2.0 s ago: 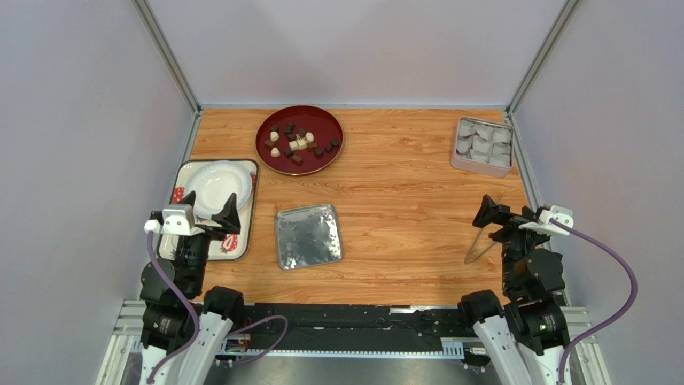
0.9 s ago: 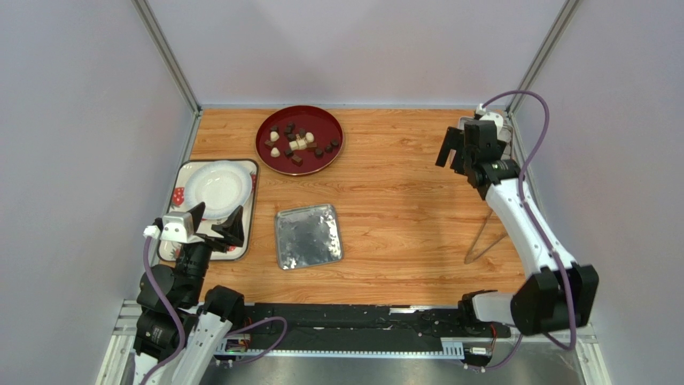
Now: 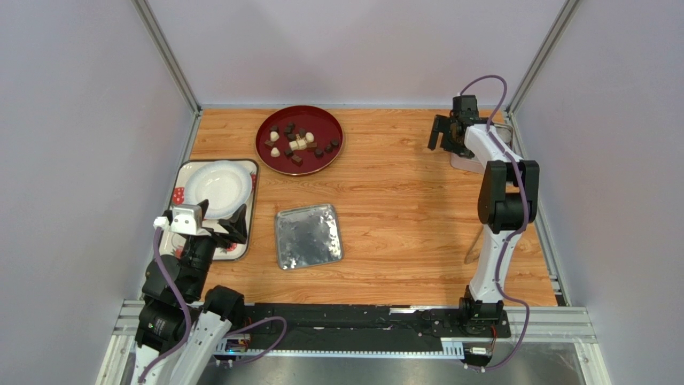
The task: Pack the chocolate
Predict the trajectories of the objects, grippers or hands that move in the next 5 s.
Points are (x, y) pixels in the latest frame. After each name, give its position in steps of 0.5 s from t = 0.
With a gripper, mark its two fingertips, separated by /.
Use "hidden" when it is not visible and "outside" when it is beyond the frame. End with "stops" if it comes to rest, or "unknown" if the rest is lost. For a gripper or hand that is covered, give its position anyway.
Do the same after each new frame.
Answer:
square tin with paper cups: (482, 148) (469, 156) (423, 181) (403, 196) (399, 202) stops
robot's left gripper: (209, 199)/(244, 203) (210, 199)/(244, 203) (210, 200)/(244, 204) (211, 200)/(245, 204) (218, 199)/(251, 203) (228, 175)/(261, 181) (226, 173)/(260, 179) (229, 177)/(263, 186) (228, 178)/(262, 188) (228, 178)/(262, 188) (246, 179)/(277, 192)
robot's right gripper: (435, 147)/(461, 154) (418, 166)/(444, 166) (376, 214)/(398, 199) (370, 249)/(390, 230) (404, 209)/(434, 212) (424, 207)/(445, 227) (419, 185)/(439, 202) (472, 182)/(495, 205) (490, 199)/(506, 215) (485, 213)/(490, 218) (481, 217)/(481, 217)

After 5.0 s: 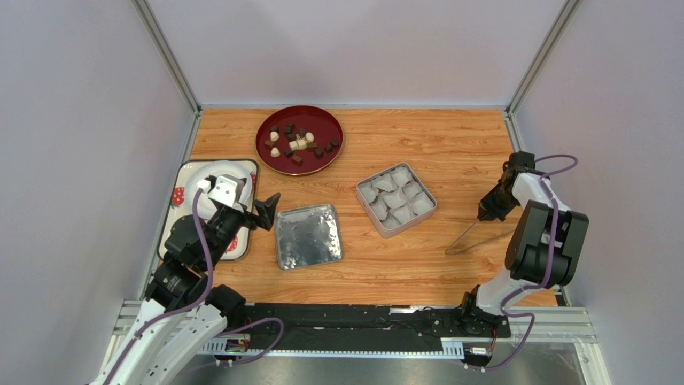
metal tongs: (484, 227) (451, 192) (426, 182) (416, 173) (416, 169) (410, 169) (409, 168) (407, 169) (404, 175) (380, 176) (365, 180)
robot's left gripper: (248, 179)/(279, 192) (283, 172)/(309, 184) (324, 171)/(343, 179) (364, 182)/(380, 183) (384, 196)/(397, 192) (393, 196)/(404, 191) (398, 197)/(407, 191) (397, 197)/(403, 193) (393, 197)/(397, 195) (368, 194)/(373, 194) (351, 198)/(356, 201)
robot's right gripper: (480, 216)/(480, 216) (450, 181)/(450, 182) (415, 168)/(415, 169) (414, 163)/(414, 163) (415, 158)/(415, 158) (407, 159)/(407, 159) (405, 157)/(405, 157) (405, 158)/(405, 158) (404, 164)/(405, 165) (396, 172)/(408, 178) (378, 174)/(395, 187)

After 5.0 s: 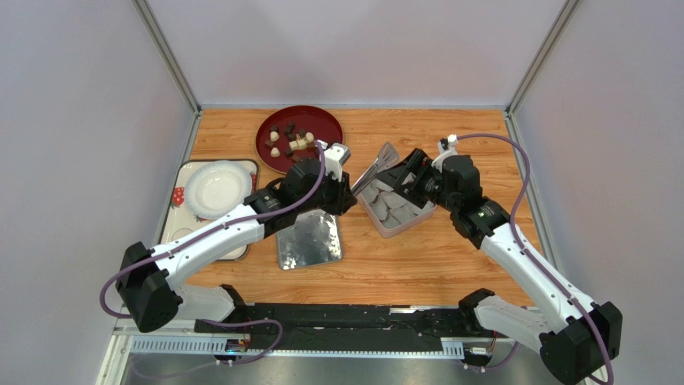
metal tongs: (366, 180) (364, 180) (366, 182) (368, 185) (366, 187) (366, 188) (366, 187) (366, 187) (365, 187) (349, 184) (312, 172)
robot's left gripper: (351, 198)/(356, 201) (350, 198)/(355, 201) (349, 199)/(354, 203) (348, 199)/(355, 205) (339, 189)/(358, 201) (340, 192)/(362, 200) (354, 198)/(369, 202) (358, 199)/(368, 203) (358, 200)/(365, 202) (340, 196)/(348, 199) (301, 183)/(311, 185)
robot's right gripper: (378, 174)/(395, 187) (375, 168)/(391, 186) (366, 168)/(379, 184) (366, 170)/(368, 174) (366, 171)/(369, 176) (366, 173)/(369, 177) (366, 170)/(368, 174) (366, 170)/(368, 175) (366, 170)/(368, 175) (370, 167)/(381, 184) (427, 171)/(453, 182)

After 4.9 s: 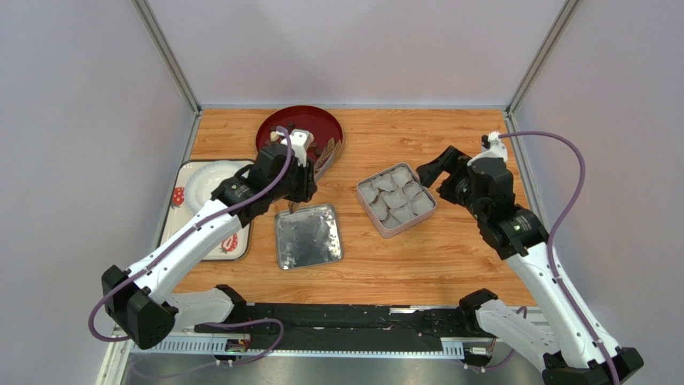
metal tongs: (314, 173) (296, 161) (285, 157) (286, 156) (288, 158) (290, 159) (297, 162) (334, 178) (375, 191) (392, 198) (396, 201)
brown chocolate piece: hidden hidden (297, 160) (297, 160) hidden hidden hidden (375, 174) (407, 185) (423, 197) (424, 203)
robot's left gripper: (306, 185)/(315, 187) (286, 174)/(296, 175) (279, 176)/(290, 176) (279, 176)/(292, 175) (280, 177)/(293, 176) (285, 176)/(293, 175) (289, 173)/(297, 172) (328, 189)/(336, 191) (365, 196)/(372, 200) (382, 206)/(388, 210) (383, 208)/(389, 212)
robot's right gripper: (419, 168)/(443, 181) (457, 185)/(491, 195) (465, 192)/(501, 204) stops

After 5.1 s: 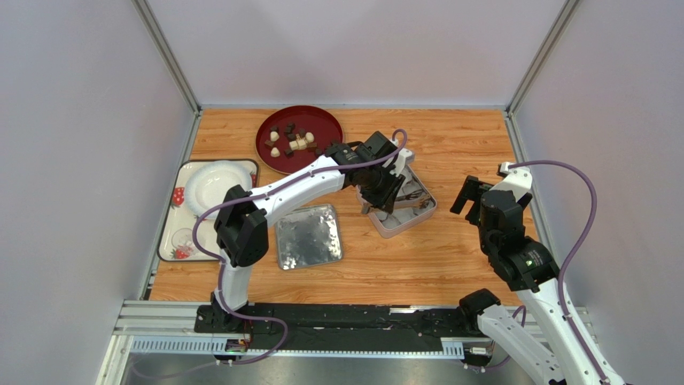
metal tongs: (397, 202) (398, 204) (392, 196) (355, 172) (302, 160) (279, 152) (283, 152) (284, 155) (285, 157) (290, 161) (337, 179)
dark chocolate piece: (289, 153) (289, 153) (289, 153) hidden hidden hidden hidden hidden hidden hidden (369, 169)
robot's left gripper: (385, 208)/(392, 213) (384, 209)/(393, 215) (383, 201)/(391, 206) (349, 174)/(358, 178) (291, 174)/(300, 175) (276, 168)/(287, 167) (280, 167)/(291, 166) (279, 171)/(290, 169) (282, 173)/(290, 172) (286, 177)/(293, 176) (327, 188)/(334, 190)

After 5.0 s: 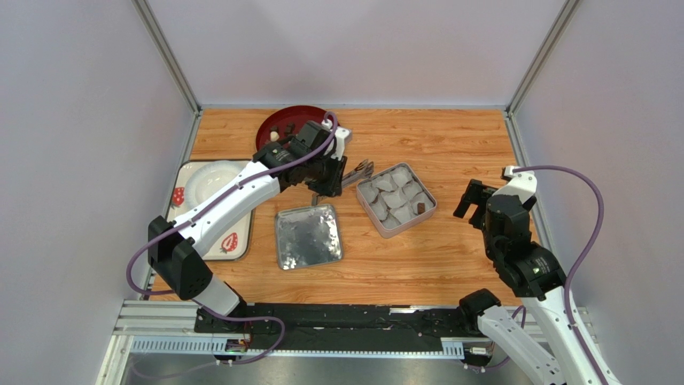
metal tongs: (342, 181) (382, 185) (386, 187) (387, 190) (384, 187) (357, 168) (312, 153) (303, 150) stops
dark chocolate piece: (369, 169) (414, 175) (415, 180) (412, 189) stops
robot's left gripper: (333, 189)/(339, 192) (372, 191)/(377, 195) (376, 193)/(382, 197) (376, 196)/(383, 201) (376, 194)/(383, 199) (349, 168)/(356, 171) (300, 168)/(308, 169) (297, 169)/(307, 170) (299, 169)/(310, 170) (301, 170)/(310, 171) (296, 176)/(304, 176)

